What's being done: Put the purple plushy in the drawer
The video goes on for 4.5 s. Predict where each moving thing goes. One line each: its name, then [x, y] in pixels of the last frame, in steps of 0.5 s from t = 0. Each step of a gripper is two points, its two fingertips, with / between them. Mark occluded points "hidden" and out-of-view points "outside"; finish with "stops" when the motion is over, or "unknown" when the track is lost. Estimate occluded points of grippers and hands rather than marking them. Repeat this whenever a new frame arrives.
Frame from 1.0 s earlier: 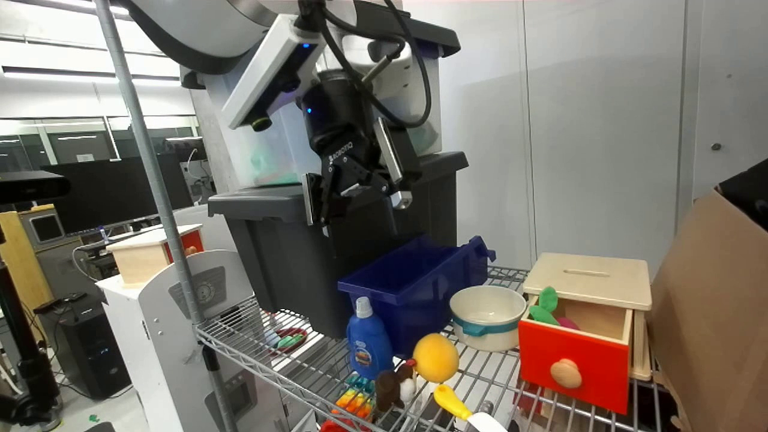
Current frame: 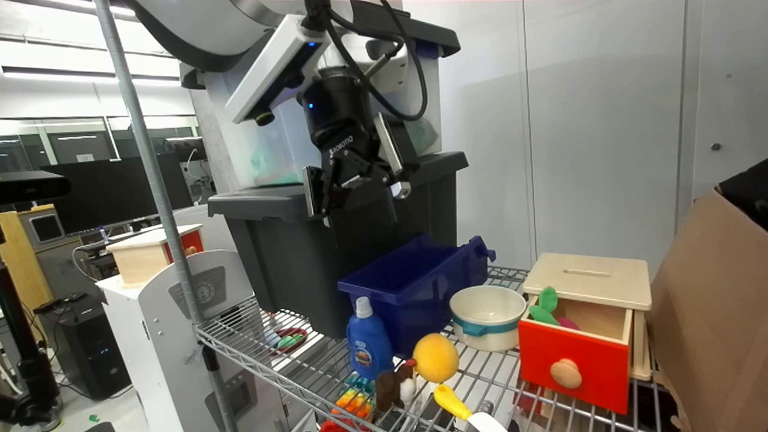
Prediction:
gripper: [402, 224]/[347, 244] [424, 217]/[367, 238] [427, 223]/[370, 243] [426, 227]/[369, 246] [421, 237]/[365, 255] [391, 273]/[337, 280] [351, 310]/[304, 306] [333, 385]/[292, 347] [351, 339]/[305, 317] [373, 263]/[322, 266]

